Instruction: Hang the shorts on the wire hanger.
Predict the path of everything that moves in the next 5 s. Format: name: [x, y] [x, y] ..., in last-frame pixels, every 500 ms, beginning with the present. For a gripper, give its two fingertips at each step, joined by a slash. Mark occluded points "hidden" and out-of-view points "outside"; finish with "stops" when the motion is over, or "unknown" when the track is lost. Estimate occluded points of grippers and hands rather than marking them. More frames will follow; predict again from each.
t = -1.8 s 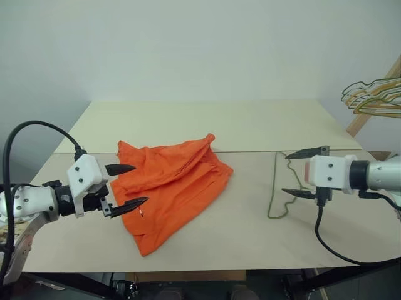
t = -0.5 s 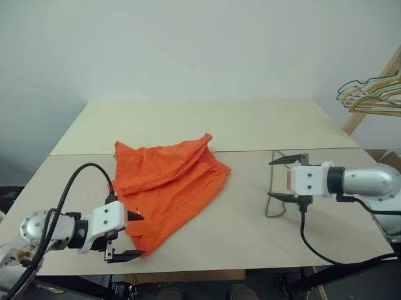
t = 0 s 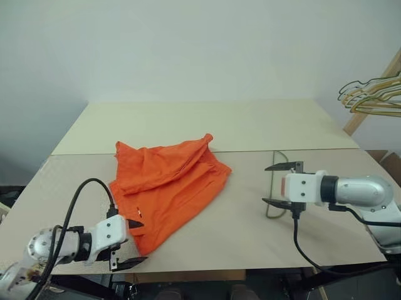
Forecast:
orange shorts: [167, 185] [167, 185] [163, 184] [159, 186] [157, 188] [165, 192] [173, 143] [165, 77] [172, 143] [180, 191] [180, 206]
green wire hanger: [285, 185] [285, 185] [283, 185] [283, 184] [283, 184] [283, 185] [284, 186] [274, 181] [271, 180] [279, 184] [281, 185]
left gripper: [144, 225]/[148, 257] [151, 240]/[152, 246] [139, 234]/[139, 239] [130, 234]/[130, 238] [127, 234]/[127, 238] [122, 229]/[121, 233] [105, 134]/[105, 138] [87, 24]/[89, 29] [99, 146]/[100, 150] [114, 243]/[115, 247] [109, 261]/[110, 284]
right gripper: [264, 169]/[262, 199] [264, 166]/[261, 196] [242, 163]/[242, 189] [221, 165]/[224, 188] [213, 176]/[216, 188] [221, 198]/[224, 203] [235, 144]/[237, 149] [240, 69]/[239, 75] [232, 153]/[234, 157] [237, 209]/[241, 214] [248, 218]/[257, 235]

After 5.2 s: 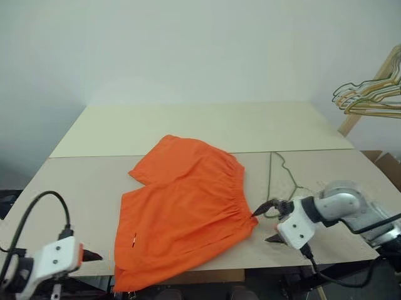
orange shorts: [180, 209] [179, 209] [170, 210] [168, 212] [167, 213] [170, 212] stops
green wire hanger: [281, 185] [280, 184] [272, 178] [269, 179] [264, 178] [264, 149] [214, 107] [195, 98] [188, 100] [182, 101] [182, 97]
left gripper: [103, 258]/[103, 294] [119, 201]/[126, 237] [154, 185]/[160, 221] [155, 193]/[162, 229] [156, 195]/[162, 231] [154, 159]/[170, 185] [172, 118]/[188, 122] [182, 103]/[188, 102] [178, 101]/[181, 101] [171, 100]/[174, 100] [165, 98]/[168, 99]
right gripper: [251, 216]/[264, 240] [266, 159]/[251, 173] [266, 177]/[252, 179] [260, 182]/[252, 184] [258, 183]/[253, 185] [261, 160]/[257, 162] [220, 138]/[217, 141] [204, 136]/[201, 138] [206, 136]/[197, 148] [210, 139]/[195, 162] [206, 157]/[200, 176]

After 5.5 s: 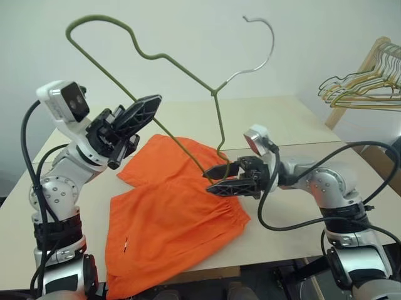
green wire hanger: [182, 94] [194, 93] [210, 91] [253, 141] [282, 183] [282, 195] [282, 198] [279, 197] [268, 195] [254, 186] [240, 176]
left gripper: [159, 96]/[162, 97] [166, 119]/[171, 127] [173, 149]/[182, 163] [172, 174]/[178, 198] [173, 192]/[176, 221] [173, 199]/[175, 230] [173, 200]/[175, 231] [175, 202]/[177, 233] stops
right gripper: [202, 176]/[206, 189] [208, 170]/[209, 179] [216, 165]/[216, 169] [262, 192]/[261, 194] [297, 221]/[297, 223] [299, 231]/[298, 233] [298, 233]/[298, 236] [293, 232]/[293, 235] [284, 231]/[283, 234] [270, 220]/[269, 222] [256, 209]/[255, 211]

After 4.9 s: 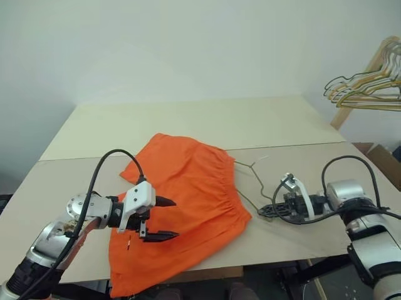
orange shorts: [175, 209] [174, 204] [175, 198] [172, 201] [169, 204] [167, 206] [165, 206] [161, 206] [157, 205] stops
green wire hanger: [242, 178] [234, 163] [226, 146] [215, 145] [205, 144] [199, 145] [198, 144] [193, 140] [188, 136] stops
left gripper: [176, 204]/[179, 234] [169, 172]/[174, 201] [160, 131]/[167, 160] [155, 109]/[159, 137] [167, 120]/[165, 145] [166, 127]/[167, 144] [163, 132]/[167, 142] [157, 130]/[161, 140] [151, 128]/[155, 138] stops
right gripper: [258, 211]/[258, 213] [251, 197]/[251, 199] [246, 181]/[245, 184] [242, 177]/[241, 179] [237, 173]/[236, 175] [234, 171]/[233, 173] [235, 167]/[232, 170] [236, 173]/[231, 178] [236, 179]/[230, 186] [223, 183]/[219, 190] [218, 183]/[217, 187]

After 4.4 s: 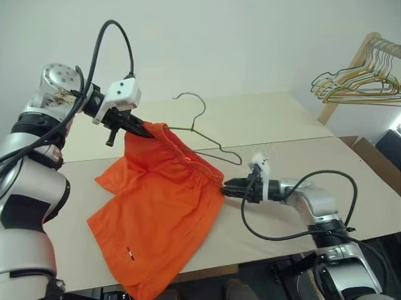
orange shorts: [156, 205] [156, 205] [168, 205] [180, 206] [190, 199] [197, 193] [201, 195] [210, 198] [216, 200] [223, 185] [230, 170]
green wire hanger: [187, 135] [187, 136] [186, 140] [182, 147] [186, 145] [190, 143] [195, 144] [203, 147] [207, 148] [220, 128] [233, 107]
left gripper: [150, 128]/[154, 137] [149, 129]/[154, 139] [148, 132]/[152, 143] [145, 136]/[149, 147] [147, 136]/[151, 146] [151, 136]/[155, 146] [156, 137]/[161, 148] [164, 139]/[168, 149] [168, 141]/[172, 151] [163, 117]/[168, 134] [158, 94]/[163, 118]
right gripper: [224, 183]/[220, 191] [219, 183]/[218, 187] [229, 179]/[229, 182] [241, 177]/[241, 180] [240, 159]/[240, 162] [232, 146]/[232, 149] [234, 148]/[231, 159] [238, 149]/[233, 165] [241, 152]/[234, 165] [252, 139]/[247, 149] [264, 127]/[260, 133]

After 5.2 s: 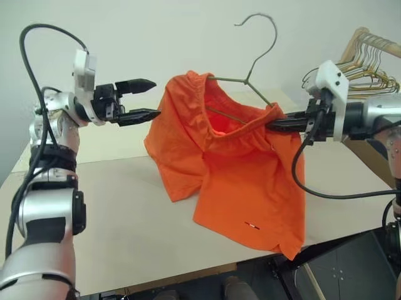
orange shorts: [233, 164] [252, 176] [288, 174] [320, 170] [343, 166] [354, 160] [357, 165] [358, 167] [362, 172] [366, 177] [366, 176]
green wire hanger: [238, 99] [270, 114] [330, 121] hidden hidden hidden hidden hidden hidden hidden hidden
left gripper: [156, 84]/[161, 112] [166, 112]/[175, 139] [179, 112]/[188, 138] [186, 107]/[197, 131] [192, 106]/[205, 129] [195, 111]/[210, 133] [197, 112]/[211, 134] [195, 115]/[211, 137] stops
right gripper: [268, 122]/[266, 126] [287, 140]/[285, 143] [337, 136]/[334, 152] [368, 123]/[368, 147] [380, 122]/[385, 141] outside outside outside outside outside outside

